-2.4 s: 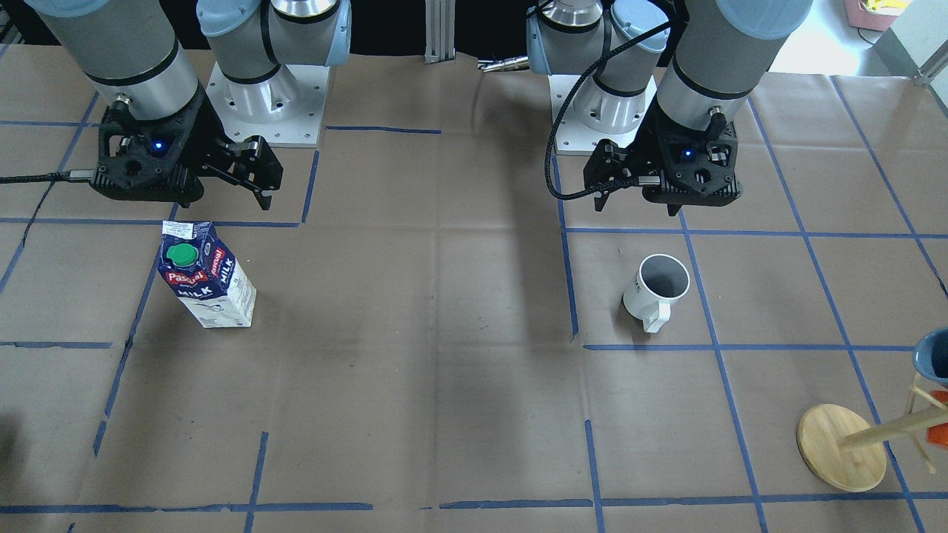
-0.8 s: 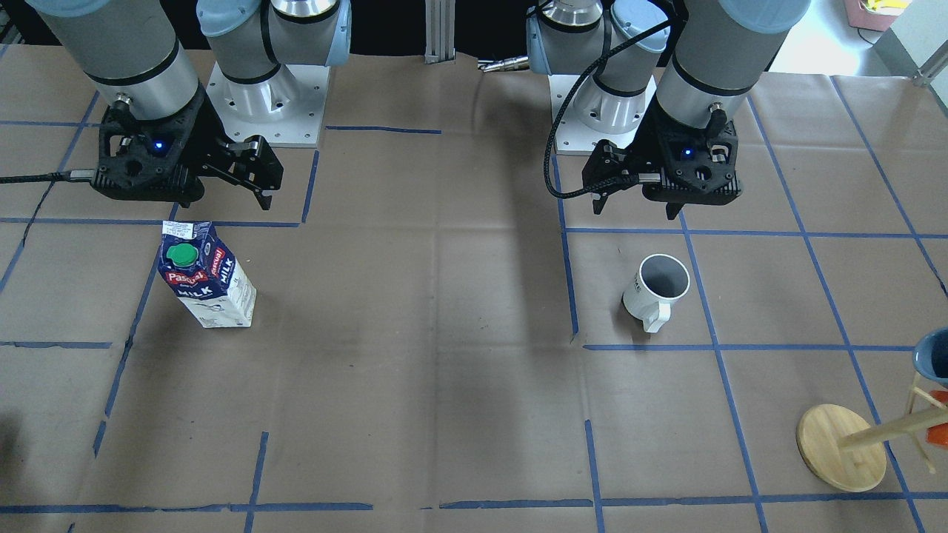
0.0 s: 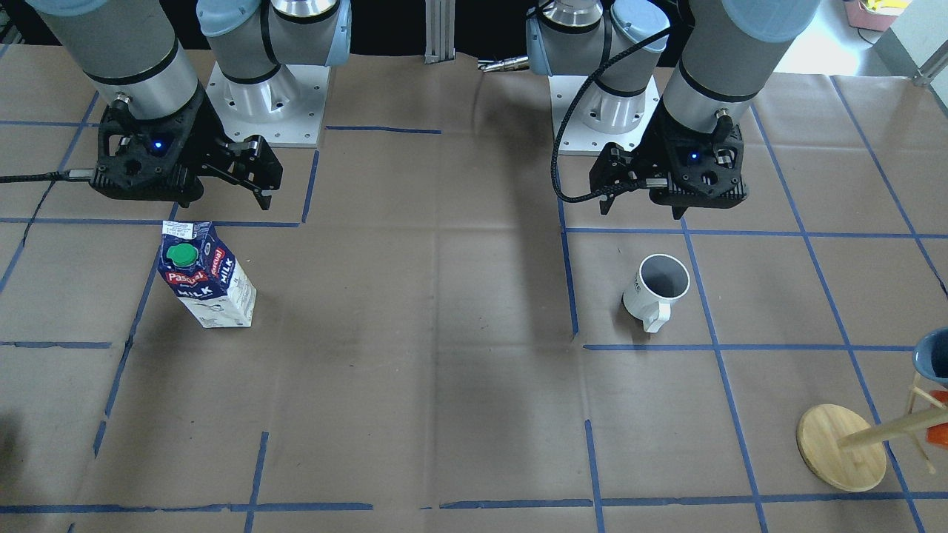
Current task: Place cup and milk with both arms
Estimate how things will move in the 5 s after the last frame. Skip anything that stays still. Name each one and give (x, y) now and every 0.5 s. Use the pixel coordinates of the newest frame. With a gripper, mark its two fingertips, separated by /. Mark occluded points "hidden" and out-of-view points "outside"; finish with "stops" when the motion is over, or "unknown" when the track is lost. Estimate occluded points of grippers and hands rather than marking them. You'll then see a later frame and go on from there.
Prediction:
white mug: (656, 292) (656, 292) (656, 292) (655, 292) (654, 292) (653, 292) (652, 292) (626, 312) (593, 338) (560, 364) (521, 386)
robot's left gripper: (672, 215)/(607, 210) (702, 239)/(640, 233) (723, 260)/(666, 252) (722, 278)/(668, 268) (724, 287)/(673, 280) (711, 289)/(668, 283) (692, 288)/(675, 285) (683, 289)/(682, 289) (657, 311)/(655, 310) (597, 349)/(594, 349) (525, 405)/(523, 405)

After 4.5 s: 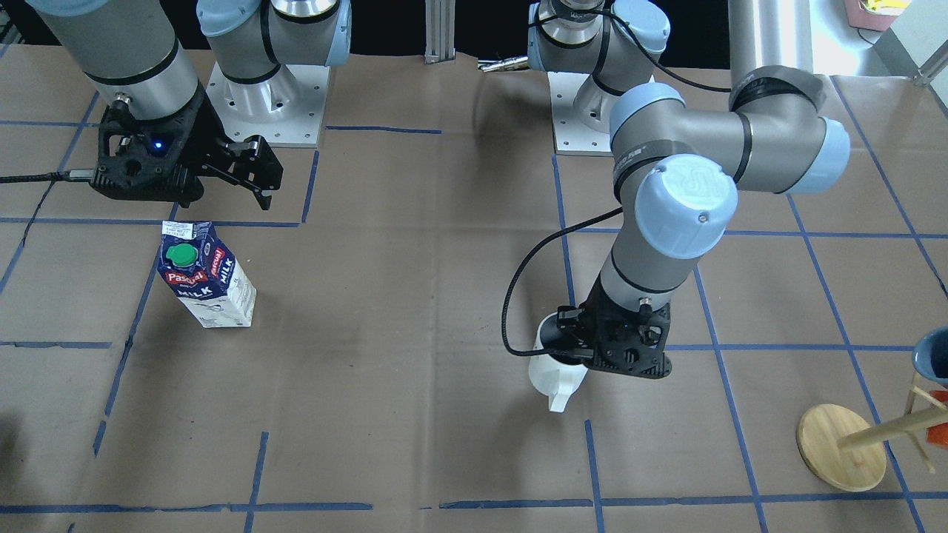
white mug: (560, 364) (521, 386) (482, 409) (461, 419) stops
robot's left gripper: (596, 350)/(593, 350) (524, 406)/(522, 406) (489, 423)/(486, 423) (495, 413)/(493, 413) (495, 411)/(493, 411) (504, 412)/(484, 410) (526, 408)/(469, 402) (555, 367)/(489, 360) (607, 270)/(537, 264) (639, 202)/(573, 198) (638, 201)/(573, 198)
robot's right gripper: (265, 204)/(191, 201) (265, 204)/(192, 201) (265, 205)/(191, 201) (264, 204)/(191, 201) (265, 204)/(191, 201) (265, 204)/(191, 201) (265, 204)/(191, 201) (265, 205)/(192, 202) (245, 201)/(172, 203) (187, 189)/(114, 191) (183, 215)/(111, 218)

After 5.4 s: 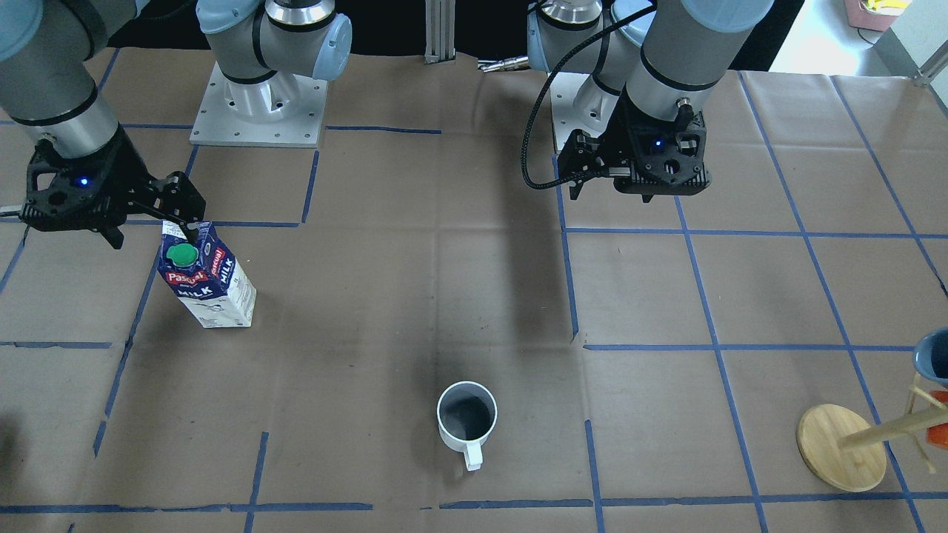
blue and white milk carton with green cap: (207, 277) (207, 277) (208, 279) (209, 281) (200, 284) (190, 288) (188, 300) (268, 348) (349, 396) (392, 415) (400, 410)
robot's right gripper: (192, 239)/(122, 243) (207, 260)/(141, 265) (220, 262)/(159, 268) (210, 269)/(171, 272) (202, 271)/(171, 274) (180, 266)/(147, 268) (180, 292)/(144, 294) (273, 392)/(236, 391) (380, 421)/(345, 417) (399, 424)/(364, 420) (413, 419)/(380, 417)

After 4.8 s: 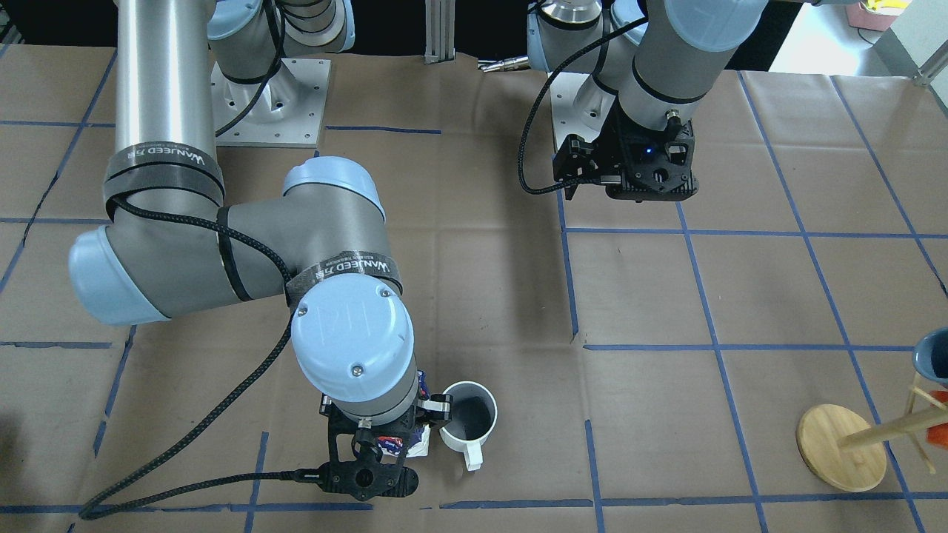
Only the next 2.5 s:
robot's right gripper: (408, 420)/(375, 418) (420, 420)/(373, 418) (419, 414)/(346, 411) (385, 393)/(305, 395) (309, 281)/(226, 282) (275, 197)/(198, 195)

